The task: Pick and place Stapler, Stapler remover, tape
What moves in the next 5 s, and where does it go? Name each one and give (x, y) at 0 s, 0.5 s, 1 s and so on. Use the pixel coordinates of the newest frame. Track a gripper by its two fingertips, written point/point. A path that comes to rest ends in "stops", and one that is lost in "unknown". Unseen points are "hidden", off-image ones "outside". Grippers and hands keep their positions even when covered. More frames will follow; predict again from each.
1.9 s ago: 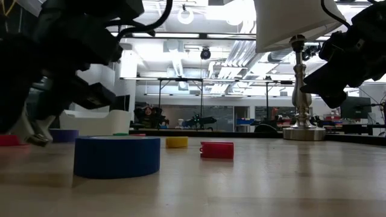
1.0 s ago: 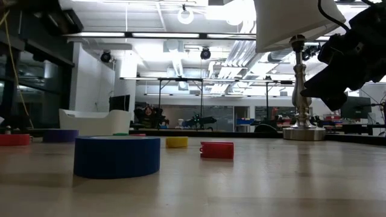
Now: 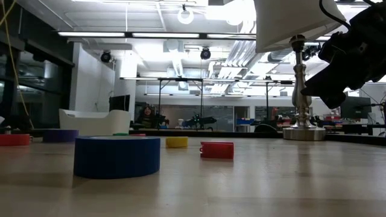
purple tape roll: (60, 136) (60, 136) (60, 136) (60, 136) (60, 136) (60, 136) (60, 136) (60, 136) (60, 136) (62, 136) (95, 119)
robot's left gripper: outside outside outside outside outside (57, 66)/(47, 56) (77, 99)/(80, 99) (74, 111)/(80, 114) (66, 129)/(74, 133) (69, 131)/(75, 133) (97, 127)/(98, 127)

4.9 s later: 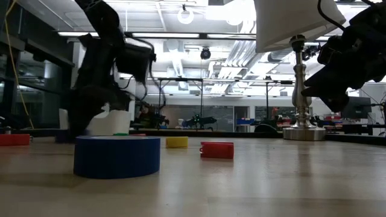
purple tape roll: (72, 136) (188, 51) hidden hidden hidden hidden hidden hidden (276, 7) (345, 17) hidden
robot's left gripper: (79, 132)/(80, 132) (197, 50)/(197, 48) outside outside outside outside outside outside outside (218, 11)/(216, 1) (213, 17)/(209, 10)
robot's right gripper: (305, 87)/(303, 95) (292, 53)/(289, 61) outside/(280, 6) outside outside outside outside outside (267, 23)/(267, 25) (339, 35)/(340, 38) outside

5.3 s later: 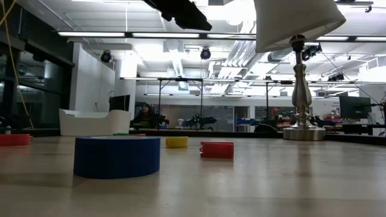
blue tape roll: (117, 157) (117, 157) (117, 157) (117, 157) (117, 157) (117, 157) (117, 157) (117, 157) (117, 157) (135, 135) (181, 82)
robot's left gripper: (213, 19)/(208, 12) (213, 18)/(208, 11) (213, 18)/(208, 11) (193, 40)/(184, 33) (145, 57)/(135, 41) (123, 64)/(120, 47) (120, 105)/(132, 90) (123, 124)/(141, 105) (114, 124)/(125, 110) (110, 138)/(121, 126) (108, 150)/(113, 146)

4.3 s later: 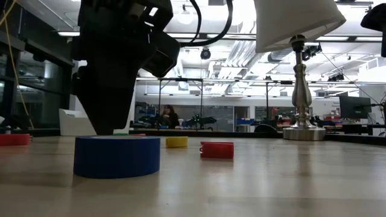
blue tape roll: (117, 157) (163, 103) (208, 50) (245, 7) hidden hidden hidden hidden (368, 12) hidden hidden
robot's left gripper: (113, 125)/(124, 112) (112, 150)/(123, 142) (131, 138)/(132, 137) outside outside outside outside outside outside (233, 9)/(236, 7) (207, 41)/(205, 42)
robot's right gripper: outside outside outside/(375, 50) outside outside outside outside outside outside outside outside

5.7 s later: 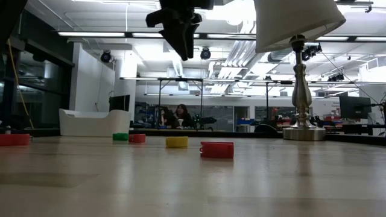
robot's left gripper: (193, 50)/(188, 52) (184, 55)/(179, 57) (181, 58)/(175, 59) (173, 63)/(166, 64) (168, 90)/(160, 86) (201, 83)/(194, 78) (216, 84)/(211, 78) (237, 111)/(232, 104) (234, 127)/(228, 126) (229, 134)/(223, 136) (227, 142)/(221, 144)
robot's right gripper: outside outside outside outside outside (342, 51)/(336, 55) (317, 59)/(312, 60) (312, 60)/(307, 62) (326, 54)/(321, 59) (325, 43)/(320, 54) (318, 35)/(314, 47)

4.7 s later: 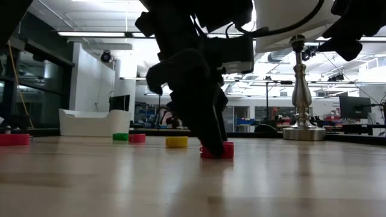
red mini stapler: (217, 150) (217, 150) (217, 150) (217, 150) (217, 150) (217, 150) (217, 150) (216, 150) (194, 133) (159, 102) (126, 96)
robot's left gripper: (229, 137)/(224, 139) (227, 143)/(221, 145) (226, 143)/(220, 146) (226, 144)/(219, 147) (225, 144)/(219, 147) (225, 144)/(219, 147) (224, 145)/(219, 147) (221, 146)/(217, 148) (212, 139)/(212, 140) (158, 93)/(158, 93) (131, 88)/(131, 89)
robot's right gripper: (324, 38)/(319, 50) (313, 28)/(310, 40) (298, 40)/(295, 52) (301, 61)/(297, 72) (307, 58)/(303, 67) (305, 40)/(299, 50) (305, 56)/(298, 64) (309, 59)/(301, 68) (311, 58)/(302, 68) (304, 62)/(298, 71) (304, 64)/(298, 72)

